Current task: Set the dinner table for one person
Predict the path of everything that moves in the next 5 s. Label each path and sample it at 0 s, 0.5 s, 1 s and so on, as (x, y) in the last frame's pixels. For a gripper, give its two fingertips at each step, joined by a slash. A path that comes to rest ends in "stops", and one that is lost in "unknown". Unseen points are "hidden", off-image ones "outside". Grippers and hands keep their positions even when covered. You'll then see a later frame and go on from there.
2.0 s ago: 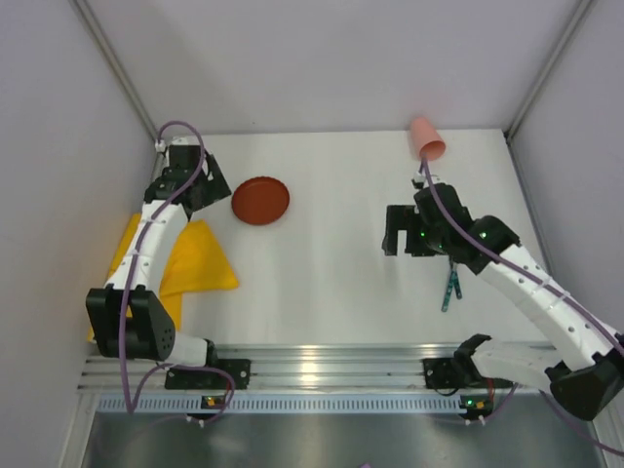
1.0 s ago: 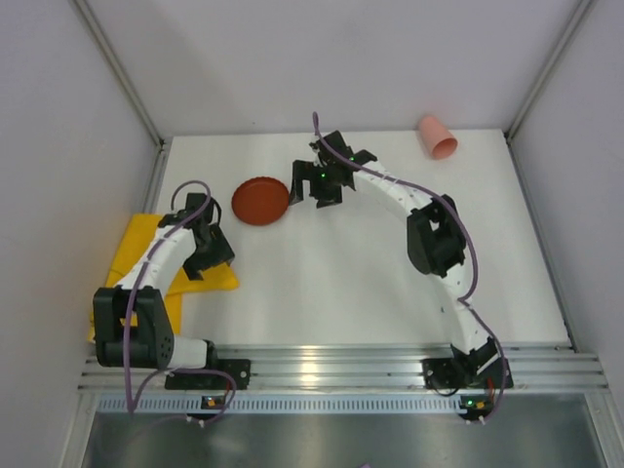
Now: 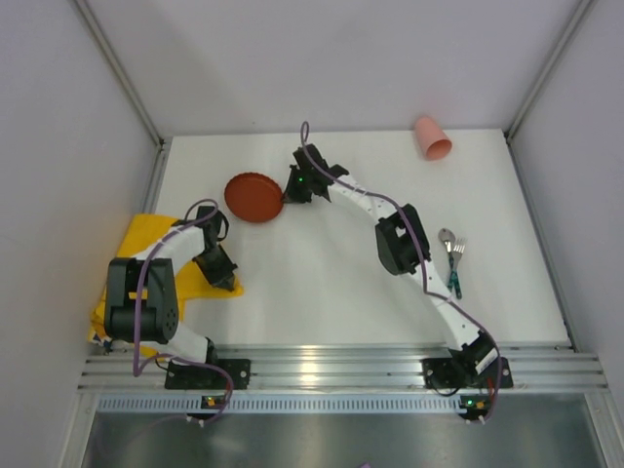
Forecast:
yellow placemat: (160, 280) (182, 278) (220, 269) (259, 261) (286, 254) (286, 254) (286, 254) (286, 254) (286, 254) (306, 261) (313, 267)
dark red plate: (253, 197) (293, 192) (304, 200) (314, 208) (307, 226) (285, 239) (284, 240) (284, 240) (284, 240) (299, 247) (307, 253)
robot's left gripper: (232, 289)/(232, 289) (270, 268)/(270, 268) (347, 198)/(347, 198) (331, 206)/(354, 189) (219, 243)/(246, 225) (203, 257)/(232, 238) (210, 259)/(238, 242) (210, 259)/(238, 242) (207, 265)/(236, 247) (207, 264)/(236, 248) (212, 269)/(241, 256)
robot's right gripper: (281, 202)/(281, 202) (313, 196)/(313, 196) (466, 123)/(466, 123) (451, 182)/(451, 182) (337, 222)/(337, 222) (312, 234)/(342, 234) (397, 230)/(427, 237) (377, 253)/(398, 257) (372, 263)/(376, 264) (401, 281)/(401, 281) (416, 311)/(417, 312)

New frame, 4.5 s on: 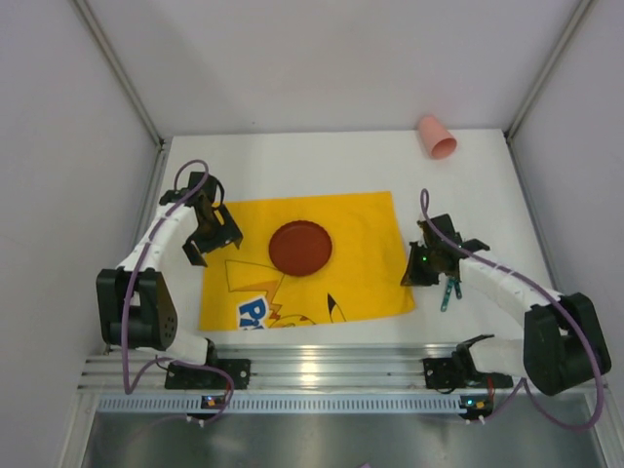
yellow placemat: (307, 261) (314, 267) (320, 273) (321, 272) (320, 267) (323, 262) (325, 259) stops
dark red plate: (300, 248) (308, 253) (315, 259) (316, 258) (315, 253) (317, 249) (320, 246) stops
robot's left gripper: (207, 264)/(236, 248) (212, 269)/(241, 257) (213, 255)/(241, 241) (228, 260)/(254, 247) (230, 251)/(257, 238) (231, 242)/(258, 231) (234, 234)/(260, 224) (239, 222)/(264, 208) (244, 223)/(268, 206) (245, 214)/(269, 197) (253, 205)/(277, 188)
robot's right gripper: (403, 283)/(403, 283) (414, 309)/(419, 311) (406, 238)/(413, 240) (388, 255)/(388, 255) (383, 238)/(384, 238) (389, 236)/(389, 236) (392, 235)/(392, 235) (394, 216)/(420, 223) (418, 148)/(440, 169) (410, 135)/(425, 158) (417, 137)/(430, 161)

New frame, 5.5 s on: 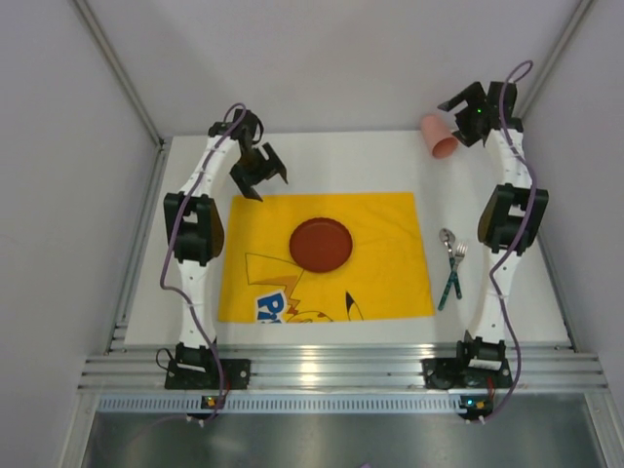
pink cup: (439, 137) (434, 137) (431, 136) (440, 136) (431, 157) (415, 181) (399, 205) stops
robot's left gripper: (262, 199)/(285, 183) (259, 201)/(282, 185) (256, 202)/(280, 187) (251, 210)/(275, 195) (241, 228)/(267, 213) (233, 253)/(260, 237) (228, 253)/(256, 238) (229, 258)/(257, 242) (232, 258)/(259, 242) (231, 259)/(260, 243) (229, 272)/(257, 257)
robot's right gripper: (438, 109)/(452, 134) (433, 136)/(446, 161) (432, 114)/(440, 138) (433, 123)/(434, 125) (415, 130)/(417, 132) (387, 195)/(390, 196) (385, 208)/(388, 208) (371, 204)/(400, 207) (390, 170)/(427, 175) (466, 217)/(502, 236) (453, 263)/(473, 272)

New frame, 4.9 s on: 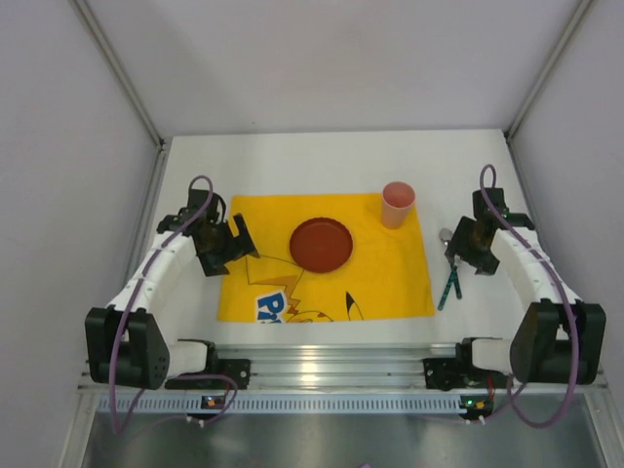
teal-handled fork: (452, 274) (452, 274) (454, 270) (455, 271) (455, 270) (455, 270) (455, 271) (460, 239) (419, 211) (379, 252) (367, 262)
robot's left gripper: (229, 271)/(258, 255) (226, 272)/(255, 257) (225, 273)/(254, 258) (226, 274)/(255, 259) (226, 274)/(255, 259) (226, 274)/(255, 259) (226, 275)/(254, 259) (225, 275)/(254, 260) (224, 269)/(252, 254) (220, 271)/(248, 256) (215, 273)/(245, 258)
robot's right gripper: (453, 261)/(476, 271) (452, 268)/(461, 272) (456, 266)/(460, 268) (457, 268)/(462, 269) (458, 267)/(463, 269) (458, 262)/(464, 264) (460, 267)/(462, 267) (466, 243)/(468, 244) (417, 197)/(419, 198) (369, 247)/(371, 247) (366, 254)/(368, 254)

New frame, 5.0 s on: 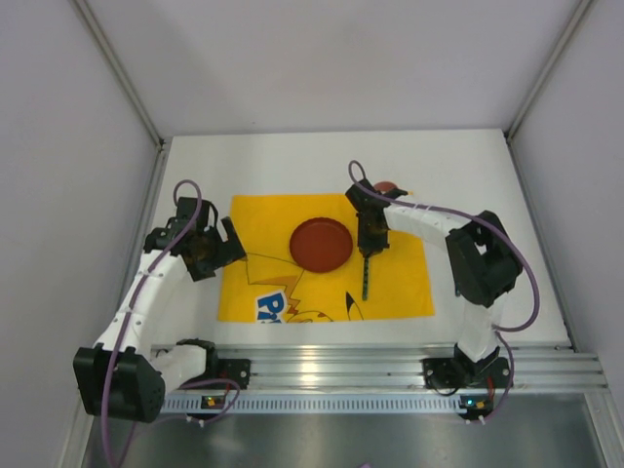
pink cup: (389, 204) (402, 206) stops
teal-handled fork: (367, 262) (368, 259) (368, 259) (368, 259) (368, 259) (368, 259) (366, 259) (369, 258) (327, 232) (278, 248) (265, 256)
robot's left gripper: (215, 273)/(245, 258) (215, 273)/(244, 258) (212, 273)/(242, 258) (212, 273)/(242, 258) (211, 273)/(241, 258) (211, 273)/(241, 258) (211, 272)/(241, 257) (211, 272)/(241, 258) (206, 270)/(237, 255) (188, 266)/(220, 249) (182, 277)/(215, 259)
robot's right gripper: (366, 254)/(368, 254) (362, 242)/(376, 242) (434, 232)/(452, 237) (455, 266)/(470, 272) (422, 237)/(438, 241) (371, 268)/(384, 269) (360, 267)/(371, 268) (366, 270)/(369, 270) (348, 243)/(350, 243) (259, 257)/(261, 257) (266, 266)/(268, 266)

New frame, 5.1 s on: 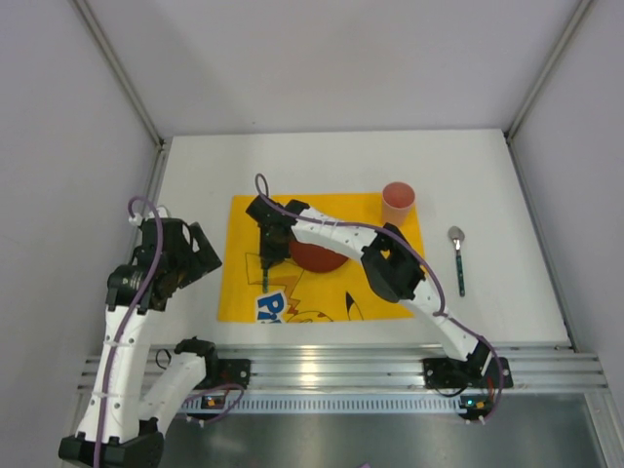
teal-handled spoon: (458, 259) (458, 259) (458, 259) (458, 259) (458, 259) (458, 252) (447, 221) (380, 219) (370, 253) stops
robot's right gripper: (264, 267)/(266, 267) (252, 265)/(268, 265) (418, 217)/(430, 221) (464, 260)/(474, 264) (461, 259)/(471, 263) (459, 261)/(460, 262) (450, 202)/(451, 202) (379, 214)/(380, 214) (371, 254)/(372, 254) (363, 257)/(375, 256) (318, 248)/(352, 234)

